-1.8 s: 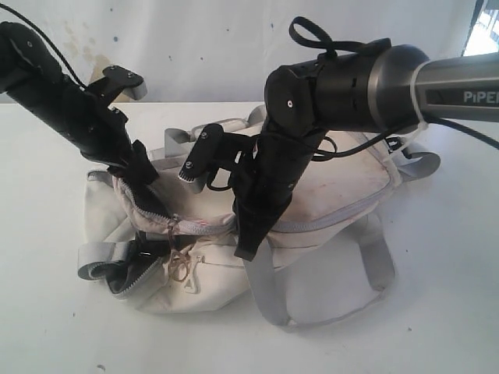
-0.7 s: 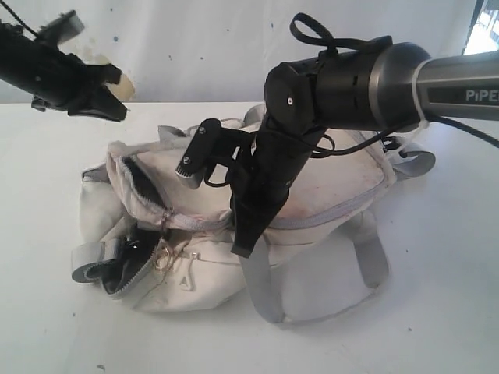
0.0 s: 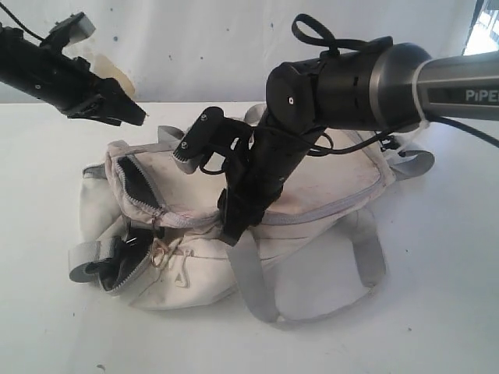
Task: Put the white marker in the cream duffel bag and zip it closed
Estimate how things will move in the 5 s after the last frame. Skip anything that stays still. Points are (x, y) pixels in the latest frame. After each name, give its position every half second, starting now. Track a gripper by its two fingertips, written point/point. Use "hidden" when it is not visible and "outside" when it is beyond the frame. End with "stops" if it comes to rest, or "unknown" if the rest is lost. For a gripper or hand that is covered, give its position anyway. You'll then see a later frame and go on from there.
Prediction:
cream duffel bag: (231, 208) (231, 207) (229, 205) (221, 198) (218, 194) (218, 197) stops
robot's left gripper: (124, 120)/(146, 120) (139, 150)/(167, 151) (161, 136)/(161, 136) (155, 101)/(155, 101) (155, 94)/(155, 94) (144, 94)/(144, 94) (122, 99)/(131, 88) (101, 83)/(116, 67) (76, 164)/(93, 156) (111, 226)/(126, 224) (139, 219)/(156, 222)
robot's right gripper: (225, 228)/(237, 204) (193, 257)/(214, 210) (184, 264)/(203, 215) (178, 253)/(204, 220) (167, 227)/(183, 182) (186, 224)/(187, 220) (195, 226)/(196, 221) (193, 221)/(195, 217) stops

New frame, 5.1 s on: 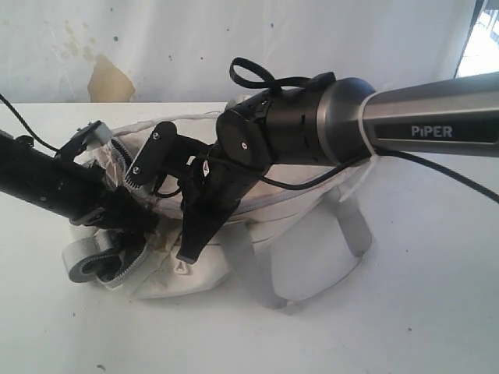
robot's left gripper: (143, 225)/(159, 228) (163, 214)/(164, 214) (140, 219)/(140, 219) (124, 188)/(125, 188) (103, 171)/(103, 171) (124, 226)/(128, 229) (136, 215)/(151, 221) (155, 225)/(168, 228) (169, 232)/(175, 233) (172, 228)/(184, 228) (185, 231)/(187, 231)

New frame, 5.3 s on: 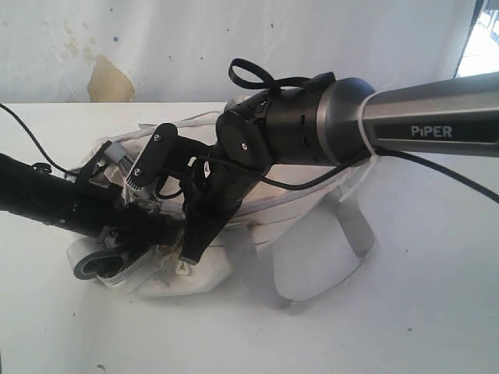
robot's left gripper: (177, 240)/(178, 240) (131, 212)/(132, 210) (118, 161)/(120, 160) (103, 117)/(105, 116) (95, 116)/(106, 116) (48, 103)/(75, 99) (4, 154)/(4, 154) outside outside outside outside
robot's right gripper: (195, 222)/(197, 218) (196, 224)/(198, 220) (200, 226)/(201, 221) (205, 228)/(207, 224) (195, 221)/(199, 210) (170, 193)/(211, 160) (314, 197)/(316, 196) (410, 222)/(410, 222) (450, 223)/(450, 223) (468, 217)/(468, 217) outside

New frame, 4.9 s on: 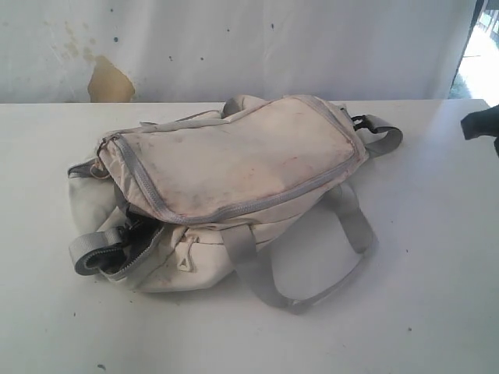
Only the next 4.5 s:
robot's right gripper: (497, 152)/(497, 152) outside outside outside outside outside outside stops

